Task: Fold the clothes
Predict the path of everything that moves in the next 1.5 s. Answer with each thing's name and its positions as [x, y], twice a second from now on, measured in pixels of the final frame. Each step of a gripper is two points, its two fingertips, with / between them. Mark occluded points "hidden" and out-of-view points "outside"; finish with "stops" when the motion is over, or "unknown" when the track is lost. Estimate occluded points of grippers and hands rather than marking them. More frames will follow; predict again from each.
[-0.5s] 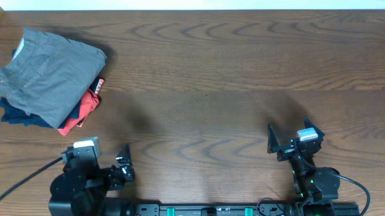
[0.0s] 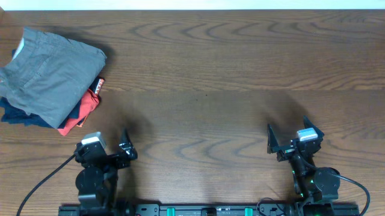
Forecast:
robot's left gripper: [94, 137]/[125, 130] [95, 126]/[125, 119] stops

